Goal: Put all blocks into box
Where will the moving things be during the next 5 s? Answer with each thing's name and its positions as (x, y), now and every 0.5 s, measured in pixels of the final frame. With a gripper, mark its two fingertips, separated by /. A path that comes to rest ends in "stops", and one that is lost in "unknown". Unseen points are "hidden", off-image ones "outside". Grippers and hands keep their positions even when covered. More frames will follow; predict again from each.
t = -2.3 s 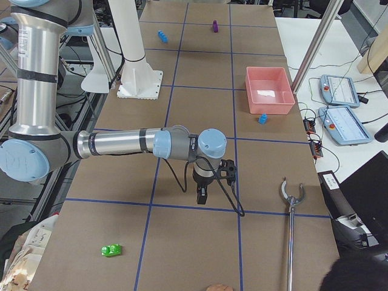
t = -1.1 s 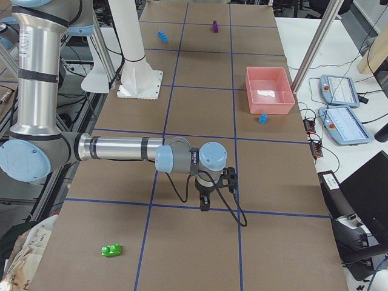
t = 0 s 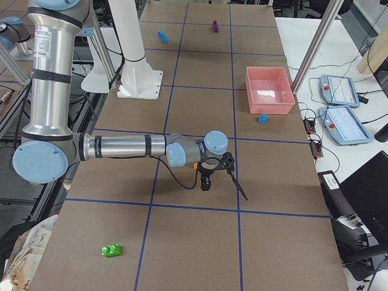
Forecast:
orange block: (200, 165) (200, 165) (203, 160) (209, 151) (220, 137) (246, 111) (273, 84) (269, 89) (265, 93) stops
purple block: (215, 26) (215, 26) (215, 26) (215, 26) (215, 26) (215, 26) (215, 26) (215, 26) (215, 26) (217, 27) (223, 32)
robot's left gripper: (212, 1)/(210, 5) (212, 1)/(210, 6) (213, 1)/(210, 6) (213, 2)/(210, 7) (216, 5)/(212, 11) (221, 8)/(213, 13) (221, 12)/(213, 14) (221, 17)/(211, 19) (219, 23)/(209, 25) (221, 27)/(212, 28) (220, 29)/(217, 30)
robot's right gripper: (201, 169)/(203, 187) (197, 157)/(197, 173) (196, 157)/(195, 171) (199, 159)/(200, 165) (220, 132)/(220, 137) (254, 97)/(253, 101) (273, 81)/(271, 85) (270, 80)/(268, 85) (276, 69)/(271, 80) (278, 76)/(273, 89) (273, 92)/(269, 105)

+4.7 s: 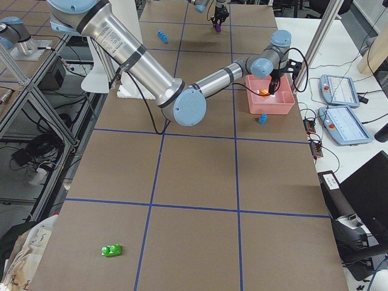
purple block: (217, 27) (228, 37) (239, 46) (247, 58) (253, 73) (258, 87) stops
green block: (111, 250) (111, 250) (111, 250) (111, 250) (111, 250) (111, 250) (111, 250) (111, 250) (114, 248) (129, 240) (150, 223)
robot's left gripper: (220, 28)/(214, 29) (226, 31)/(223, 32) (239, 43)/(237, 45) (252, 58)/(251, 60) (262, 69)/(262, 71) (260, 68)/(261, 74) (243, 55)/(244, 62) (222, 43)/(220, 49) (208, 37)/(205, 43) (193, 38)/(187, 43) (179, 37)/(170, 41)
robot's right gripper: (277, 82)/(272, 95) (269, 104)/(265, 118) (253, 126)/(252, 142) (246, 135)/(245, 151) (241, 141)/(240, 157) (215, 162)/(215, 180) (172, 198)/(173, 219) (127, 226)/(125, 249) (107, 239)/(104, 262) (113, 242)/(111, 253) (156, 220)/(155, 228)

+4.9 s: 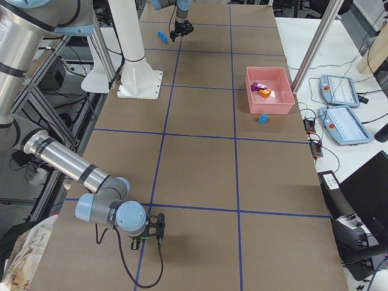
green block: (141, 235) (181, 186) (222, 138) (258, 95) (258, 89) (258, 91) (259, 96) hidden hidden hidden hidden
long blue block: (162, 36) (162, 36) (162, 36) (162, 36) (162, 36) (163, 36) (164, 36) (178, 40) (201, 47) (233, 55) (265, 63)
robot's left gripper: (181, 38)/(173, 42) (173, 35)/(164, 39) (168, 35)/(159, 39) (165, 36)/(156, 40) (165, 36)/(156, 40) (164, 37)/(157, 40) (163, 38)/(159, 40) (174, 42)/(171, 43) (203, 46)/(201, 48) (242, 55)/(241, 58) (267, 63)/(267, 66)
robot's right gripper: (142, 228)/(141, 236) (211, 184)/(211, 192) (250, 121)/(250, 127) (258, 91)/(258, 95) (258, 87)/(257, 92) (259, 85)/(259, 89) (265, 81)/(264, 88) (272, 85)/(269, 99) (264, 117)/(262, 132) (267, 121)/(265, 136) (270, 117)/(268, 130)

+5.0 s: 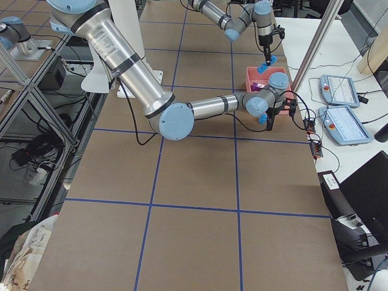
long blue block: (267, 64) (270, 71) (270, 76) (270, 81) (270, 81) (270, 81) (270, 81) (270, 81) (270, 81) hidden hidden
small blue block: (263, 119) (263, 119) (263, 119) (263, 119) (263, 119) (263, 120) (265, 116) (274, 100) (283, 83) hidden hidden
robot's left gripper: (268, 63)/(268, 66) (277, 57)/(278, 62) (277, 52)/(279, 58) (275, 52)/(277, 59) (274, 53)/(276, 59) (274, 53)/(276, 59) (274, 53)/(275, 59) (274, 52)/(276, 58) (269, 48)/(270, 54) (264, 33)/(264, 38) (249, 16)/(246, 21)
robot's right gripper: (270, 117)/(268, 130) (274, 115)/(270, 128) (278, 117)/(268, 128) (275, 116)/(262, 124) (269, 116)/(256, 123) (268, 115)/(256, 122) (266, 118)/(260, 121) (279, 111)/(274, 114) (285, 81)/(281, 85) (270, 72)/(263, 81) (271, 90)/(264, 104)

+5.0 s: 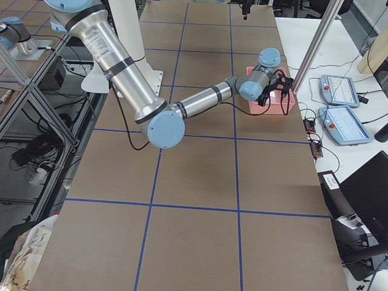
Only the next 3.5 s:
robot's left gripper: (248, 15)/(245, 21) (234, 8)/(230, 14) (225, 3)/(221, 8) (221, 1)/(218, 7) (219, 1)/(217, 6) outside/(216, 4) outside/(214, 4) outside/(211, 4)
robot's right gripper: (271, 92)/(263, 106) (248, 131)/(246, 149) (225, 163)/(228, 183) (221, 167)/(225, 187) (219, 170)/(224, 191) (211, 178)/(214, 199) (208, 180)/(211, 201) (204, 180)/(207, 201)

